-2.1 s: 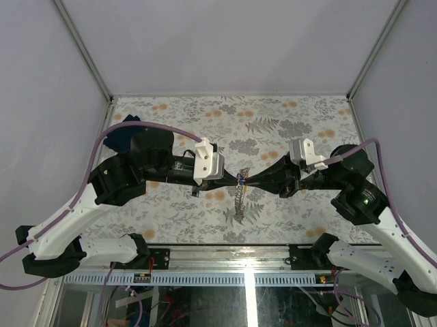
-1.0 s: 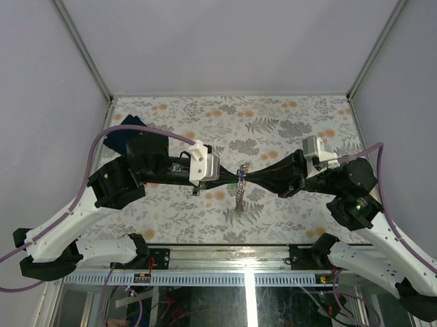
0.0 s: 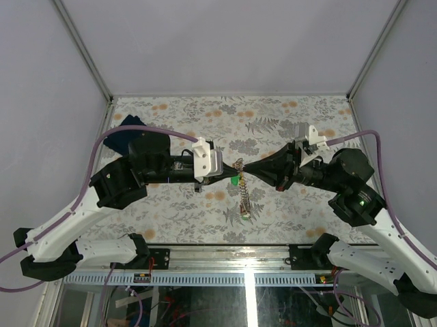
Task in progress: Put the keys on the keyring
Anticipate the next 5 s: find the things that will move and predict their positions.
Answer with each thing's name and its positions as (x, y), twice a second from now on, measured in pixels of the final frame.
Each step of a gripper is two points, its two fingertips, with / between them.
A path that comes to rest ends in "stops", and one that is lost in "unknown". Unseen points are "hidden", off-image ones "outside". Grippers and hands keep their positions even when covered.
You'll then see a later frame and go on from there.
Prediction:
large keyring with tagged keys: (243, 187) (240, 183) (244, 186) (248, 179) (248, 192) (250, 200) (250, 200) (249, 200) (249, 199) (249, 195) (250, 192)
robot's left gripper: (239, 174)/(239, 174) (239, 174)/(239, 174) (240, 171)/(240, 177) (236, 180)/(237, 185) (237, 183)/(237, 193) (242, 186)/(241, 196) (244, 188)/(244, 195) (245, 191)/(245, 191) (245, 190)/(245, 190) (246, 187)/(246, 188) (246, 184)/(246, 184)
robot's right gripper: (244, 166)/(244, 166) (244, 170)/(244, 170) (246, 167)/(246, 167) (255, 161)/(255, 161) (250, 182)/(250, 182) (250, 188)/(250, 188) (250, 189)/(250, 189) (250, 188)/(250, 188) (253, 186)/(253, 186) (254, 179)/(254, 179) (254, 175)/(254, 175)

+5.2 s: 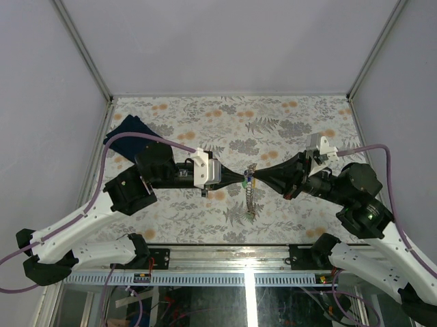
large keyring with tagged keys: (250, 191) (250, 184) (251, 178) (252, 176) (252, 178) (254, 185) (254, 192) (251, 195) (248, 197) stops
robot's left gripper: (246, 180)/(246, 180) (246, 174)/(246, 174) (248, 171)/(248, 171) (251, 174)/(251, 175) (248, 167)/(248, 173) (235, 146)/(240, 156) (234, 151)/(238, 163) (240, 169)/(242, 181) (242, 175)/(240, 187) (243, 176)/(241, 186) (244, 180)/(243, 182)
robot's right gripper: (254, 171)/(254, 171) (255, 165)/(255, 165) (256, 160)/(256, 160) (257, 157)/(257, 157) (256, 159)/(256, 159) (257, 171)/(257, 171) (257, 174)/(257, 174) (251, 178)/(251, 178) (251, 180)/(251, 180) (247, 179)/(247, 179) (247, 179)/(247, 179)

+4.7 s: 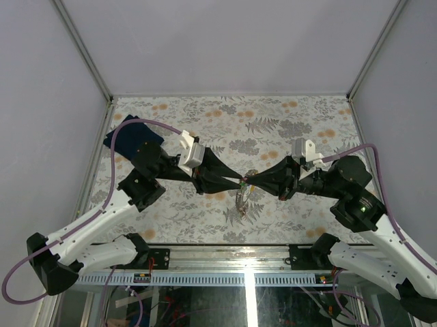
large keyring with tagged keys: (245, 193) (247, 199) (249, 200) (249, 198) (250, 196) (248, 197) (248, 198) (245, 197) (239, 188) (233, 198) (235, 197)
robot's left gripper: (243, 178)/(242, 185) (244, 181)/(244, 182) (245, 184)/(245, 184) (246, 183)/(246, 185) (246, 176)/(244, 184) (245, 177)/(244, 186) (249, 181)/(247, 189) (249, 183)/(249, 184) (246, 176)/(246, 176) (240, 183)/(240, 184) (240, 183)/(240, 184)
robot's right gripper: (247, 179)/(247, 179) (247, 179)/(247, 179) (247, 186)/(247, 186) (250, 184)/(250, 184) (252, 182)/(252, 182) (250, 182)/(250, 182) (250, 181)/(250, 181) (248, 181)/(248, 181) (252, 182)/(253, 176) (245, 184)/(246, 176) (241, 187)/(241, 179)

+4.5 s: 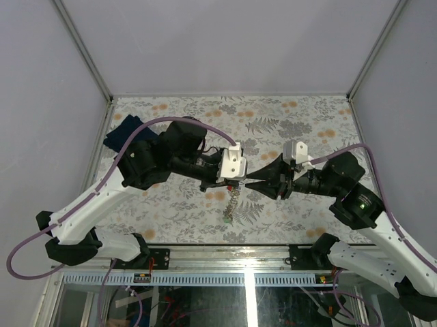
large keyring with tagged keys: (233, 199) (235, 197) (237, 195) (239, 193) (239, 196) (242, 197) (243, 197) stops
robot's right gripper: (245, 184)/(246, 176) (240, 187)/(241, 180) (238, 186)/(239, 180) (239, 183)/(239, 183) (244, 184)/(244, 184) (245, 184)/(245, 184) (246, 185)/(246, 185) (246, 186)/(246, 186) (250, 185)/(250, 185) stops

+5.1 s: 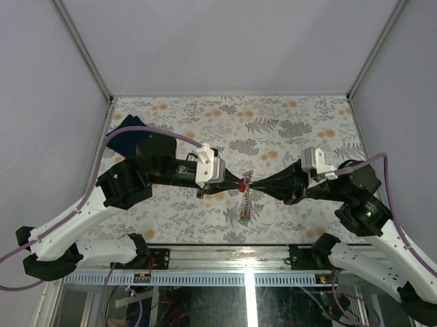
large keyring with tagged keys: (246, 196) (249, 201) (250, 198) (251, 199) (250, 198) (250, 196) (250, 195) (250, 197) (250, 198) (256, 204) (256, 196)
robot's left gripper: (243, 184)/(243, 187) (247, 185)/(246, 194) (249, 189)/(248, 195) (250, 189)/(248, 196) (250, 191)/(250, 191) (249, 187)/(249, 187) (248, 185)/(248, 185) (247, 184)/(247, 184) (246, 181)/(246, 181) (244, 173)/(244, 174) (229, 144)/(233, 154)
robot's right gripper: (251, 184)/(251, 184) (252, 188)/(252, 188) (252, 187)/(252, 187) (252, 187)/(252, 187) (252, 186)/(252, 186) (254, 185)/(254, 185) (255, 186)/(255, 186) (255, 186)/(255, 186) (255, 187)/(255, 187) (261, 190)/(261, 190) (258, 170)/(258, 170)

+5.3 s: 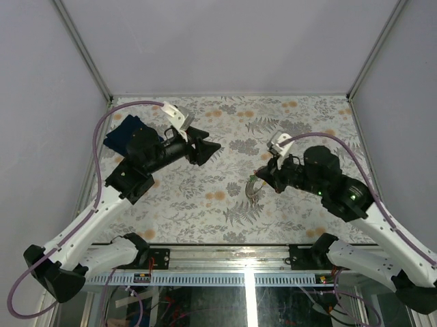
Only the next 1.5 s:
large keyring with tagged keys: (255, 187) (243, 194) (236, 190) (236, 190)
robot's left gripper: (210, 134)/(220, 143) (182, 137)/(195, 140) (169, 144)/(186, 145) (154, 148)/(177, 148)
robot's right gripper: (257, 173)/(257, 173) (245, 177)/(245, 177) (229, 171)/(242, 163) (259, 163)/(281, 151)

